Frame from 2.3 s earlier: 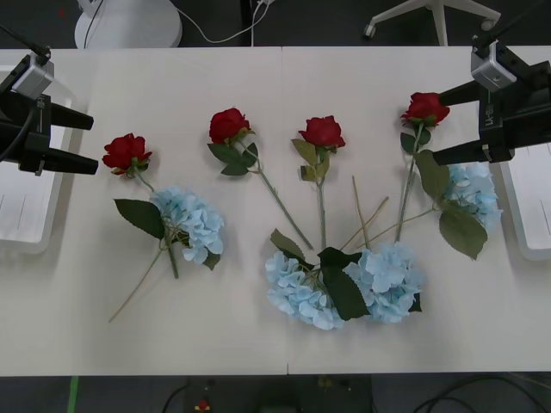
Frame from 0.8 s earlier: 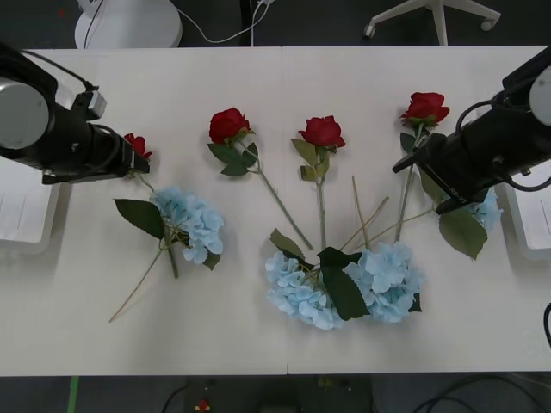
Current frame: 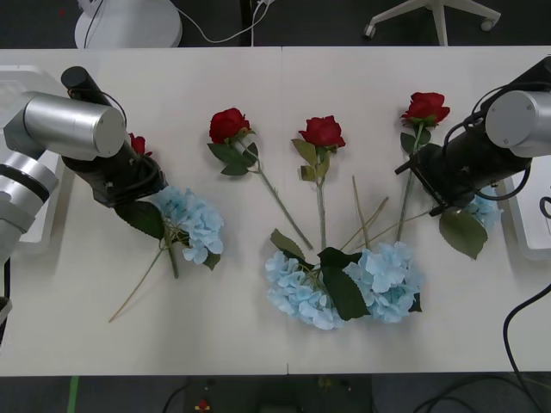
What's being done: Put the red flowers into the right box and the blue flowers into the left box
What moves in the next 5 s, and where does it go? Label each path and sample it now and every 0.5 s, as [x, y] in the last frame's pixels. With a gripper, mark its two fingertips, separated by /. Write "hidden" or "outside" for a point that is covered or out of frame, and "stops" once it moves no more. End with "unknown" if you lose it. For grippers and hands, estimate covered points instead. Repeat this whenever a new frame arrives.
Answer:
red rose: [140, 185] [140, 185] [141, 179] [147, 149] [170, 109] [209, 90] [259, 81] [306, 84] [313, 85] stops
blue hydrangea: [456, 204] [456, 204] [451, 199] [442, 177] [430, 145] [419, 123] [426, 134] [453, 172] [461, 176] stops
robot's left gripper: [167, 190]/[124, 204] [177, 194]/[137, 206] [157, 194]/[152, 196] [152, 163]/[151, 163] [172, 120]/[172, 120] [224, 116]/[224, 116] [273, 105]/[273, 105] [334, 110]/[334, 110] stops
robot's right gripper: [401, 173]/[431, 210] [409, 182]/[440, 215] [417, 193]/[435, 211] [423, 190]/[423, 191] [425, 160]/[425, 160] [389, 119]/[389, 119] [429, 154]/[429, 154] [461, 189]/[466, 189] [446, 203]/[483, 194] [431, 191]/[447, 187] [395, 229]/[394, 225]

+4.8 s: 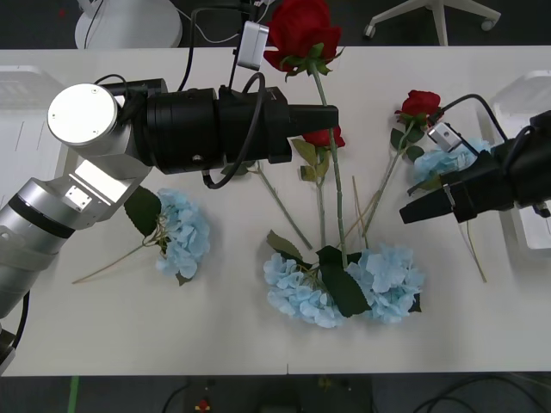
red rose: [313, 85] [313, 85] [313, 85] [312, 86] [310, 86] [313, 92] [310, 101] [337, 95] [475, 71] hidden hidden
robot's left gripper: [337, 113]/[336, 113] [337, 113]/[336, 113] [337, 113]/[336, 113] [337, 113]/[336, 113] [336, 113]/[336, 113] [338, 118]/[333, 112] [346, 126]/[327, 105] [318, 104]/[298, 88] [164, 114]/[152, 96] [67, 214]/[63, 163] [63, 246]/[62, 195]
robot's right gripper: [402, 217]/[408, 212] [381, 237]/[373, 233] [325, 244]/[323, 234] [283, 231]/[283, 225] [276, 227]/[277, 226] [277, 227]/[277, 227] [277, 230]/[277, 230] [326, 207]/[326, 208] [483, 165]/[484, 165] outside outside

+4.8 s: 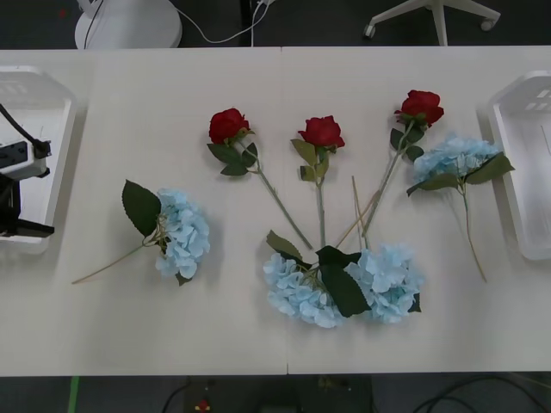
red rose: hidden [549, 106] [544, 126] [541, 138] hidden hidden hidden hidden [541, 138] stops
blue hydrangea: [165, 232] [165, 232] [165, 232] [165, 231] [165, 228] [158, 189] [99, 115] [14, 100] [3, 118] [8, 118] [12, 130]
blue hydrangea: [461, 176] [461, 176] [461, 176] [461, 176] [461, 176] [461, 176] [456, 176] [441, 167] [392, 110] [293, 48] [229, 37]
robot's left gripper: [50, 229]/[46, 177] [90, 260]/[77, 215] [133, 265]/[114, 224] [140, 274]/[117, 238] [138, 266]/[129, 250] [144, 234]/[143, 234] [103, 148]/[103, 148] outside outside outside [22, 165]/outside
robot's right gripper: outside outside outside outside [465, 197]/[503, 189] [440, 203]/[477, 199] [437, 206]/[461, 204] [444, 204]/[445, 204] [400, 142]/[400, 142] [285, 91]/[285, 91] [165, 74]/[166, 74]

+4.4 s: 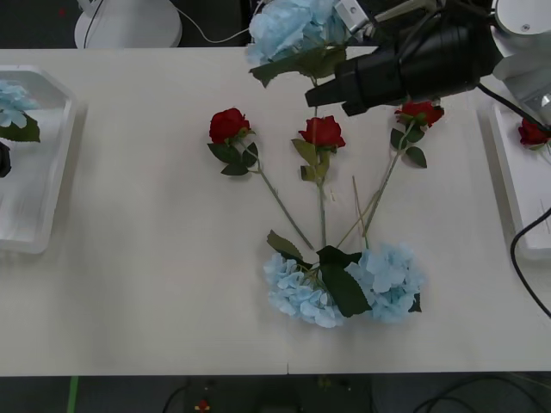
blue hydrangea: [7, 116] [11, 128] [16, 139] [19, 148] stops
blue hydrangea: [306, 50] [242, 39] [178, 29] [127, 21] [125, 21] [125, 21] [126, 21] [133, 22] [111, 24] [46, 36] [2, 45]
robot's left gripper: outside [9, 168]/outside [81, 147]/[39, 143] [88, 147]/[75, 133] [110, 150]/[117, 137] [119, 140]/[124, 135] [145, 135]/[145, 135] [145, 134]/[145, 134] [121, 128]/[121, 128] outside outside
robot's right gripper: [309, 98]/[310, 98] [182, 75]/[182, 75] [119, 57]/[119, 57] [115, 59]/[116, 59] [112, 58]/[112, 58] [111, 58]/[112, 58] [111, 58]/[112, 58] [96, 54]/[125, 60] [86, 53]/[133, 61] [210, 87]/[247, 93] [340, 106]/[381, 110]

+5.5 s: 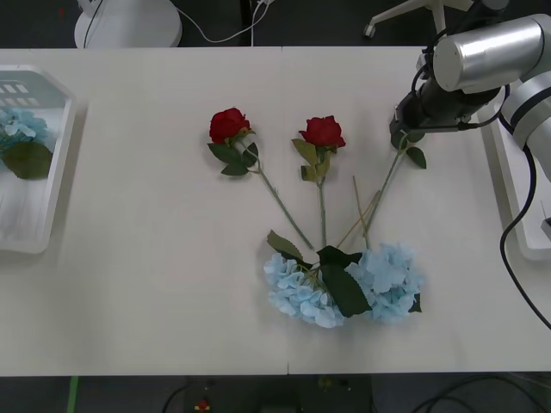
red rose: [410, 142] [410, 142] [410, 142] [410, 142] [397, 145] [399, 139] [481, 87] [548, 45] hidden hidden hidden
red rose: [244, 158] [244, 158] [244, 158] [244, 158] [244, 158] [244, 158] [244, 158] [244, 159] [242, 160] [244, 156] [234, 136]
robot's left gripper: outside outside outside [98, 153]/[45, 163] [183, 154]/[137, 173] [244, 145]/[201, 160] [275, 161]/[234, 170] [285, 183]/[243, 184] [274, 192]/[243, 191] [264, 182]/[258, 182] [252, 174]/[252, 174]
robot's right gripper: [397, 129]/[442, 126] [388, 146]/[432, 145] [376, 147]/[419, 149] [375, 149]/[408, 151] [388, 153]/[390, 153] [394, 151]/[394, 151] [486, 107]/[486, 107] outside outside outside outside

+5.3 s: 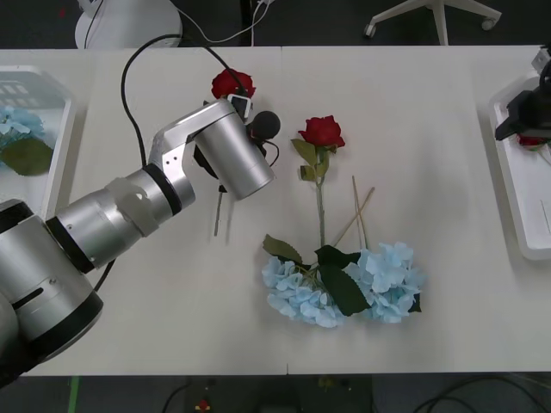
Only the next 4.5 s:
red rose: [229, 124] [194, 94] [181, 65] [195, 30] [254, 35] [267, 34] stops
robot's left gripper: [230, 154]/[230, 154] [191, 130]/[190, 130] [177, 105]/[177, 105] [192, 55]/[192, 55] [255, 73]/[255, 73] [259, 67]/[259, 67] [265, 71]/[265, 71] stops
robot's right gripper: [500, 133]/[538, 137] [424, 141]/[451, 169] [418, 138]/[434, 173] [417, 144]/[446, 174] [462, 153]/[486, 157] [453, 186]/[457, 178] [415, 199]/[408, 184] [334, 199]/[333, 186] [275, 184]/[279, 176] [249, 167]/[254, 166]

